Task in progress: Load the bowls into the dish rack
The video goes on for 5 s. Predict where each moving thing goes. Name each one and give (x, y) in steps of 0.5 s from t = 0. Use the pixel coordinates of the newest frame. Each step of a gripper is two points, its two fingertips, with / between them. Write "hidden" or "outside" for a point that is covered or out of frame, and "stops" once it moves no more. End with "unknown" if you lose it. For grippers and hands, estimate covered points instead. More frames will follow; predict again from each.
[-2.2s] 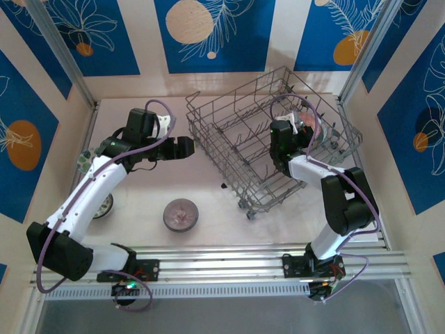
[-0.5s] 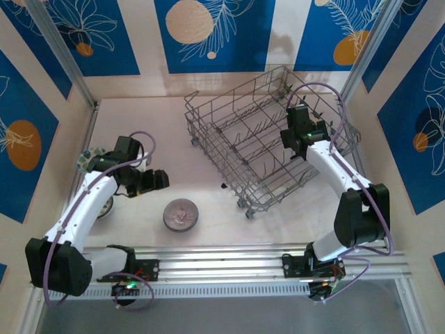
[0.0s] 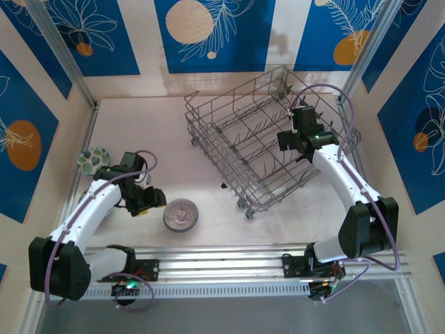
purple striped bowl: (181, 214) (181, 214) (181, 214) (181, 215) (182, 215) (182, 215) (182, 214) (182, 214) (185, 214) (186, 209) (187, 189)
robot's left gripper: (148, 211)/(163, 206) (157, 217)/(170, 213) (161, 217)/(170, 215) (163, 218)/(170, 217) (164, 219)/(170, 218) (165, 216)/(173, 215) (166, 216)/(172, 216) (166, 217)/(173, 216) (169, 216)/(170, 216) (171, 210)/(172, 210) (170, 189)/(171, 189)
robot's right gripper: (287, 139)/(314, 133) (286, 139)/(312, 134) (286, 139)/(313, 134) (286, 139)/(312, 134) (285, 139)/(312, 134) (285, 139)/(311, 134) (285, 139)/(311, 134) (285, 139)/(311, 134) (285, 140)/(311, 135) (282, 140)/(308, 135) (259, 127)/(280, 120)

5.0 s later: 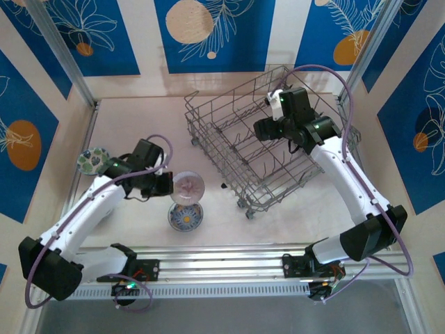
purple striped bowl: (187, 189) (185, 145) (186, 136) (190, 134) (193, 132) (200, 126) (210, 116) hidden hidden hidden hidden
robot's left gripper: (170, 190)/(171, 190) (167, 148)/(168, 148) (170, 139)/(170, 139) (173, 136)/(173, 136) (176, 137)/(176, 137) (178, 135)/(183, 135) (170, 132)/(186, 130) (167, 132)/(184, 131) (168, 142)/(185, 141) (165, 147)/(182, 146) (158, 147)/(175, 145)
robot's right gripper: (260, 127)/(281, 120) (216, 129)/(229, 120) (207, 134)/(217, 127) (207, 132)/(212, 130) (210, 129)/(210, 129) (214, 125)/(214, 125) (223, 119)/(223, 119) (256, 102)/(256, 102) (304, 117)/(304, 117) (316, 124)/(316, 124) (318, 127)/(318, 127)

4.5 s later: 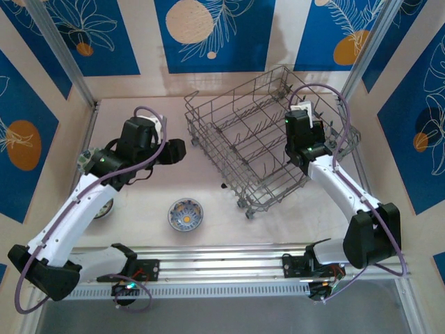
robot's left gripper: (165, 147)/(182, 146) (158, 147)/(175, 145) (159, 151)/(175, 150) (159, 152)/(175, 151) (159, 153)/(175, 152) (159, 153)/(174, 151) (159, 153)/(175, 152) (158, 154)/(174, 153) (152, 178)/(169, 175) (158, 209)/(174, 205) (168, 216)/(177, 214)
robot's right gripper: (316, 124)/(316, 124) (318, 127)/(318, 127) (320, 131)/(320, 131) (314, 130)/(314, 130) (312, 132)/(312, 132) (306, 135)/(306, 135) (298, 145)/(305, 142) (296, 145)/(309, 140) (284, 137)/(308, 129) (284, 133)/(312, 128) (285, 142)/(313, 138)

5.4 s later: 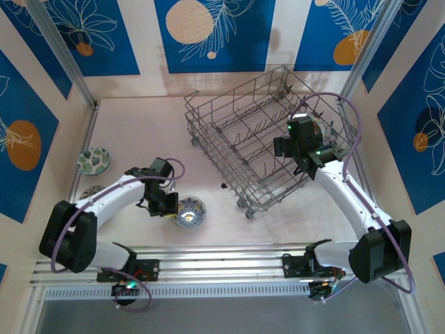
blue and yellow patterned bowl: (188, 212) (188, 173) (190, 140) (199, 136) (201, 136) (204, 136) (228, 123) (257, 112) (280, 124) (294, 131) (295, 132)
robot's left gripper: (174, 215)/(175, 214) (174, 188)/(175, 187) (175, 136)/(176, 136) (184, 134)/(185, 134) (185, 135)/(186, 135) (184, 136)/(193, 137) (175, 134)/(198, 136) (166, 144)/(192, 146) (166, 153)/(192, 155) (166, 157)/(192, 159) (165, 157)/(191, 159)
robot's right gripper: (283, 143)/(311, 140) (268, 133)/(293, 129) (232, 126)/(247, 120) (217, 135)/(227, 131) (220, 133)/(220, 133) (222, 133)/(222, 133) (231, 128)/(231, 128) (280, 115)/(280, 115) (300, 130)/(300, 130) stops

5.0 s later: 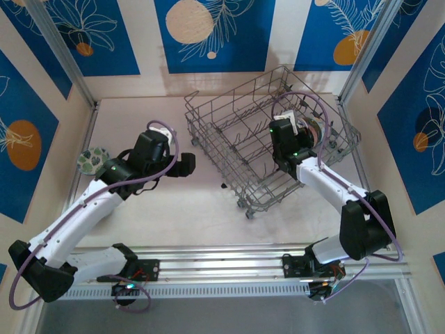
blue and yellow patterned bowl: (295, 132) (295, 140) (292, 143) (291, 144) stops
pink bowl with black floral interior: (96, 202) (96, 202) (96, 202) (96, 202) (96, 202) (96, 202) (96, 202) (96, 202) (96, 200) (96, 194) (107, 172)
robot's left gripper: (165, 157)/(191, 159) (165, 158)/(190, 160) (164, 158)/(190, 160) (137, 162)/(163, 157) (106, 181)/(129, 167) (97, 196)/(118, 185) (99, 199)/(113, 192) (105, 194)/(110, 192) (108, 192)/(109, 192) (109, 186)/(110, 186) (119, 158)/(119, 157)
robot's right gripper: (303, 131)/(303, 131) (299, 140)/(299, 140) (295, 143)/(299, 142) (292, 142)/(307, 138) (279, 138)/(305, 131) (262, 145)/(287, 137) (258, 145)/(282, 137) (258, 144)/(282, 138) (257, 145)/(281, 138) (255, 140)/(279, 134) (241, 138)/(264, 130)

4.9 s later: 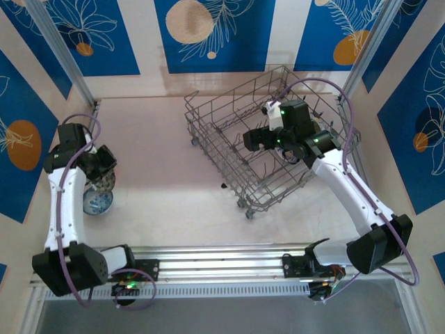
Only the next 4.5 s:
pink bowl with black floral interior: (99, 177) (141, 148) (147, 142) (152, 137) (152, 136) (159, 132) (181, 119) (203, 106) (271, 111) (292, 127)
robot's left gripper: (113, 165)/(113, 165) (145, 136)/(146, 136) (155, 129)/(155, 129) (156, 127)/(156, 127) (154, 125)/(154, 124) (157, 125)/(160, 117) (151, 117)/(162, 101) (129, 118)/(149, 106) (152, 139)/(174, 131) (157, 150)/(178, 143)
robot's right gripper: (247, 137)/(271, 130) (202, 149)/(218, 139) (166, 154)/(180, 144) (164, 145)/(172, 141) (167, 137)/(168, 137) (169, 133)/(170, 133) (180, 124)/(180, 124) (212, 110)/(212, 110) (298, 107)/(299, 107) (306, 137)/(306, 137)

